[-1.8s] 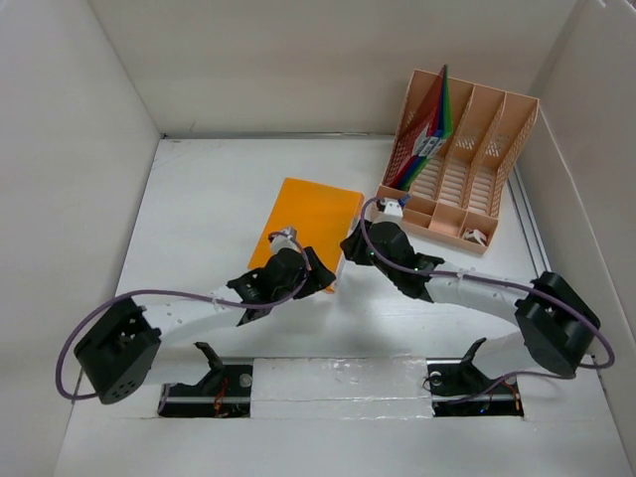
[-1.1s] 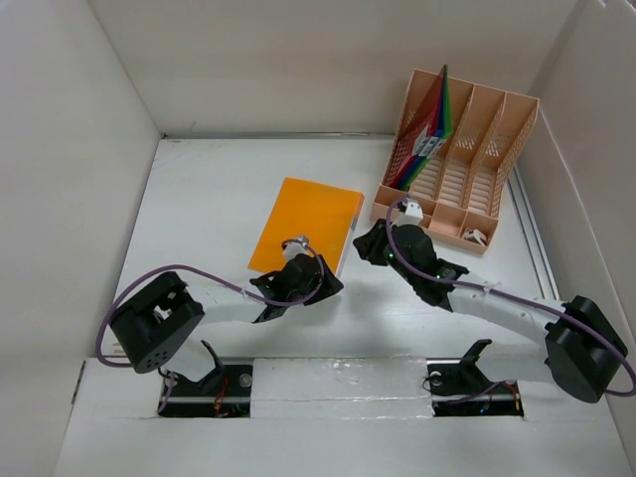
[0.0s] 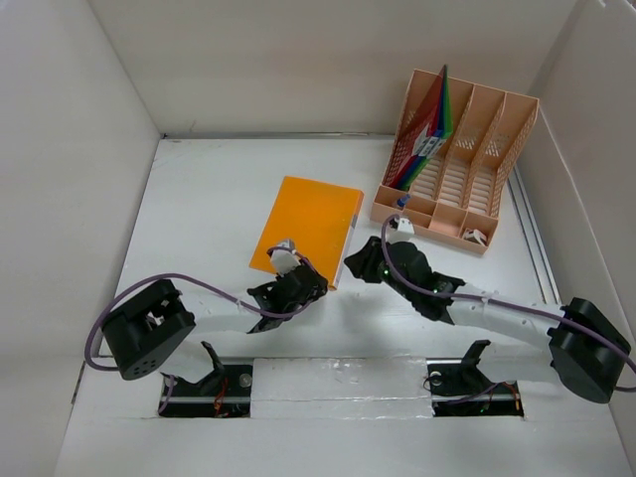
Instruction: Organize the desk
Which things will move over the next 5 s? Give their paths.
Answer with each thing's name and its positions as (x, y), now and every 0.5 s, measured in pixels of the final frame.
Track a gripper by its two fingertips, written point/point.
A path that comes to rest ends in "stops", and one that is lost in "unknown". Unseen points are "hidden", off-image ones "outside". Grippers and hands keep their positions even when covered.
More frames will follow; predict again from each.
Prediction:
orange folder: (307, 232) (307, 232) (307, 231) (305, 225) (305, 217) (307, 211) (307, 211) (307, 211) (307, 210) (308, 208) (310, 203)
robot's left gripper: (316, 283)/(325, 279) (304, 284)/(316, 277) (317, 281)/(326, 275) (297, 268)/(306, 261) (293, 261)/(299, 256) (288, 249)/(289, 248) (291, 256)/(296, 252) (307, 267)/(314, 262) (307, 258)/(312, 254) (306, 256)/(311, 252) (307, 247)/(308, 246)
robot's right gripper: (345, 259)/(352, 259) (343, 262)/(350, 263) (341, 263)/(348, 264) (342, 263)/(349, 263) (334, 268)/(351, 269) (331, 266)/(347, 267) (324, 261)/(342, 263) stops

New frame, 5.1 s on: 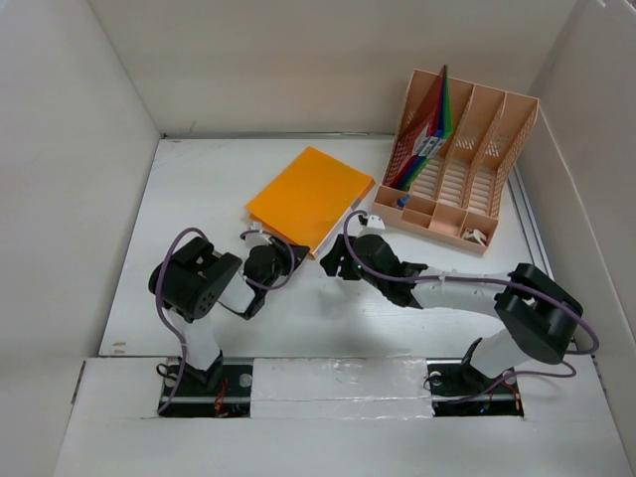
orange folder: (310, 202) (304, 207) (301, 214) (297, 225) (288, 230) (284, 230) (292, 203) (385, 142) (530, 108) (536, 114) (507, 112)
robot's left gripper: (307, 247)/(308, 246) (301, 244)/(302, 243) (300, 249)/(301, 248) (295, 268)/(296, 267) (292, 278)/(293, 277) (290, 283)/(291, 282) (284, 246)/(293, 245) (285, 245)/(293, 242) (290, 248)/(299, 245) stops
robot's right gripper: (321, 260)/(339, 262) (320, 254)/(342, 259) (326, 238)/(344, 247) (314, 238)/(330, 248) (306, 237)/(315, 246) (299, 230)/(301, 232) (297, 210)/(300, 210) (363, 159)/(368, 158) (509, 138)/(515, 140) (530, 143)/(536, 146) (487, 125)/(494, 126)

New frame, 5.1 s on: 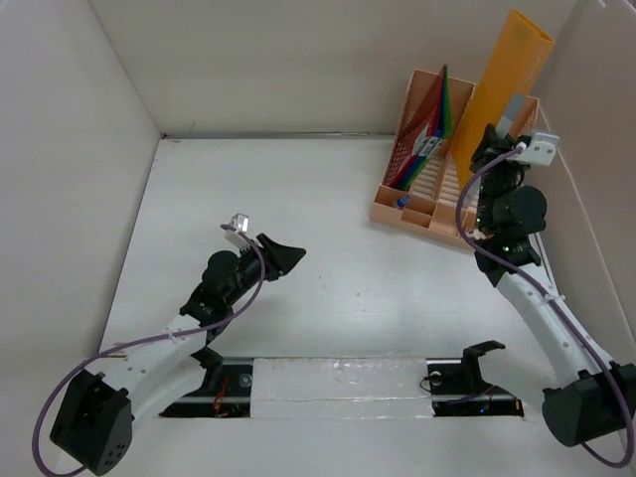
orange folder: (498, 110) (480, 124) (463, 138) (459, 141) (459, 138) (464, 129) (462, 110) (455, 112) (459, 129) stops
robot's right gripper: (489, 122)/(495, 123) (453, 151)/(458, 152) (451, 157)/(468, 164) (469, 133)/(484, 142) (467, 141)/(472, 144) (471, 130)/(476, 132) (456, 122)/(461, 123) (449, 124)/(453, 126) (454, 142)/(457, 144) (465, 139)/(468, 140) (453, 145)/(457, 146)

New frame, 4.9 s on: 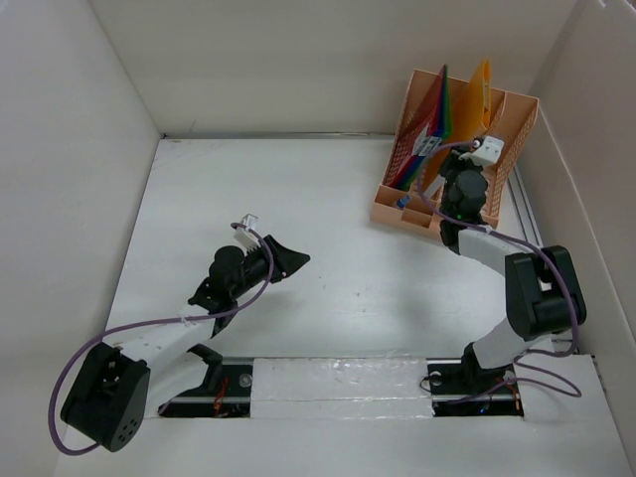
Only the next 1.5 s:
robot's left gripper: (300, 257)/(307, 255) (300, 258)/(307, 256) (303, 258)/(311, 256) (293, 216)/(305, 215)
robot's right gripper: (455, 143)/(458, 144) (437, 155)/(461, 165) (441, 158)/(469, 170) (377, 239)/(393, 218)

